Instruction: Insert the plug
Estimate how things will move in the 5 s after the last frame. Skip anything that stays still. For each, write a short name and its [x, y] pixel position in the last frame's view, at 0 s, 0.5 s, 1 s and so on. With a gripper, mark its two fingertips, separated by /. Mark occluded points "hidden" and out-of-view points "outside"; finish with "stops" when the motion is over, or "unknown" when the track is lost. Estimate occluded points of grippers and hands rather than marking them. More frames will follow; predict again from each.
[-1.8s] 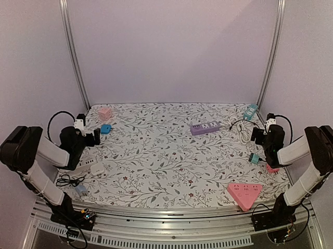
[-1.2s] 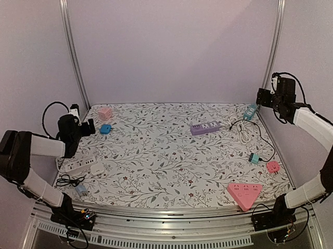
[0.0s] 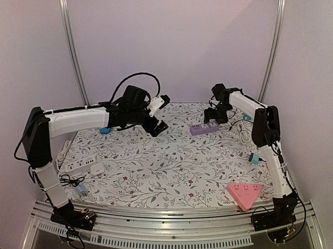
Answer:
purple power strip: [204, 128] [181, 156] [172, 169] [172, 171] [172, 171] [173, 171] [178, 167] [179, 167] [178, 167] [178, 167] [174, 167]
robot's left gripper: [154, 113]/[167, 128] [154, 128]/[162, 145] [158, 149]/[164, 165] [131, 137]/[144, 152] [106, 130]/[123, 141] [106, 135]/[122, 145] [110, 137]/[126, 147] stops
robot's right gripper: [204, 123]/[217, 123] [182, 144]/[192, 142] [177, 143]/[192, 143] [186, 161]/[186, 143] [183, 179]/[171, 164] [178, 173]/[175, 165] [179, 170]/[183, 162] [178, 171]/[186, 154] [226, 119]/[242, 122] [219, 158]/[232, 161] [208, 155]/[217, 158]

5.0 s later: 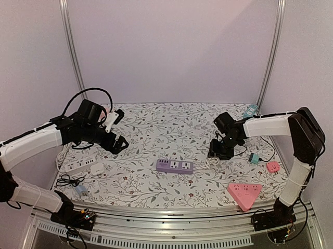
robot's left gripper: [112, 136]/[128, 146] [111, 136]/[127, 146] [108, 139]/[124, 149] [108, 137]/[124, 146] [100, 138]/[118, 148] [90, 143]/[109, 152] [92, 144]/[111, 152] [94, 144]/[112, 153] [94, 144]/[112, 154] [94, 144]/[112, 153] [100, 139]/[118, 148]
robot's right gripper: [208, 156]/[218, 158] [209, 149]/[222, 150] [265, 145]/[281, 151] [269, 147]/[283, 153] [265, 142]/[278, 149] [259, 143]/[272, 149] [249, 158]/[262, 162] [250, 159]/[264, 161] [248, 158]/[260, 160] [251, 158]/[259, 160] [250, 142]/[258, 142]

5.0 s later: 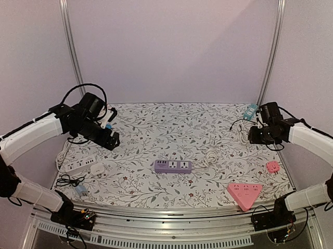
teal charger plug with black cable: hidden [193, 119] [188, 120] [186, 123] [189, 120] [185, 114] [181, 112] [177, 115] [173, 120] [173, 123] [174, 123]
robot's left gripper: [102, 137]/[119, 145] [163, 103]/[178, 115] [178, 113]/[190, 120] [186, 115]/[186, 115] [182, 115]/[188, 122] [178, 110]/[184, 115] [183, 110]/[184, 111] [177, 113]/[178, 115] [173, 117]/[174, 121] stops
robot's right gripper: [249, 138]/[258, 138] [208, 123]/[216, 115] [183, 130]/[190, 119] [186, 134]/[192, 122] [186, 128]/[193, 117] [183, 121]/[189, 107] [181, 123]/[185, 108] [184, 126]/[196, 96] [179, 123]/[181, 109] [177, 124]/[178, 116] [176, 130]/[176, 124]

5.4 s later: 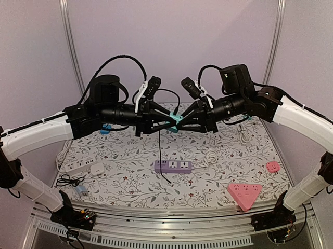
teal charger plug with black cable: [174, 122] [175, 124] [164, 106] [160, 115] [167, 146] [170, 159] [171, 161] [172, 162] stops
robot's left gripper: [175, 118]/[175, 122] [172, 115]/[175, 132] [134, 101]/[146, 120] [112, 98]/[127, 114] [121, 109]/[135, 125] [121, 110]/[136, 125] [121, 112]/[136, 127] [121, 112]/[136, 127] [121, 112]/[135, 127] [117, 112]/[132, 128] [109, 115]/[125, 130]
robot's right gripper: [176, 127]/[176, 123] [177, 130]/[177, 125] [165, 123]/[167, 119] [157, 107]/[159, 103] [174, 162]/[175, 158] [173, 163]/[174, 159] [173, 164]/[174, 159] [175, 165]/[176, 160] [177, 168]/[178, 163] [179, 172]/[181, 161] [177, 155]/[183, 134]

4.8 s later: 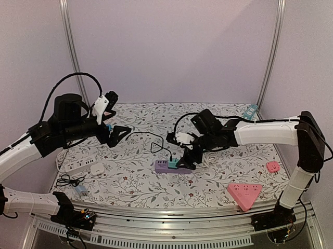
light blue charger with bundled cable: [81, 190] [81, 190] [81, 190] [81, 190] [81, 190] [81, 190] [81, 190] hidden hidden [121, 109] [156, 115]
robot's left gripper: [116, 114]/[130, 130] [93, 115]/[112, 124] [84, 139]/[100, 149] [111, 151]/[119, 169] [52, 161]/[63, 149] [62, 183]/[77, 170] [71, 193]/[82, 179] [79, 192]/[86, 185] [79, 182]/[83, 176] [92, 114]/[100, 113] [166, 112]/[170, 117]
robot's right gripper: [177, 166]/[181, 148] [186, 142]/[197, 123] [190, 132]/[205, 116] [193, 143]/[207, 128] [189, 148]/[202, 133] [187, 151]/[199, 136] [186, 154]/[198, 140] [187, 154]/[198, 139] [187, 153]/[198, 139] [184, 140]/[196, 125] [187, 121]/[187, 108]

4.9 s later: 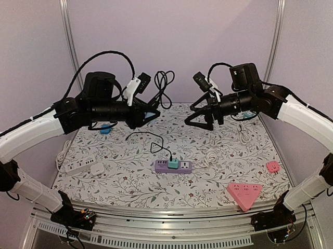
light blue charger with bundled cable: [151, 114] [169, 117] [177, 118] [177, 119] [178, 120] [179, 121] [182, 125] [182, 125] [182, 124] [181, 122] [187, 140]
robot's left gripper: [154, 110]/[159, 114] [178, 114]/[180, 121] [183, 112]/[185, 119] [183, 112]/[185, 119] [183, 114]/[185, 121] [179, 110]/[187, 131] [173, 112]/[179, 128] [180, 124]/[182, 129] [180, 123]/[181, 128] [181, 122]/[183, 127] [159, 115]/[170, 133]
robot's right gripper: [185, 123]/[190, 110] [189, 109]/[186, 99] [181, 106]/[180, 102] [180, 105]/[180, 104] [180, 107]/[180, 106] [181, 107]/[181, 106] [183, 111]/[183, 111] [185, 111]/[184, 110] [189, 125]/[187, 110] [184, 124]/[183, 120] [192, 143]/[193, 139]

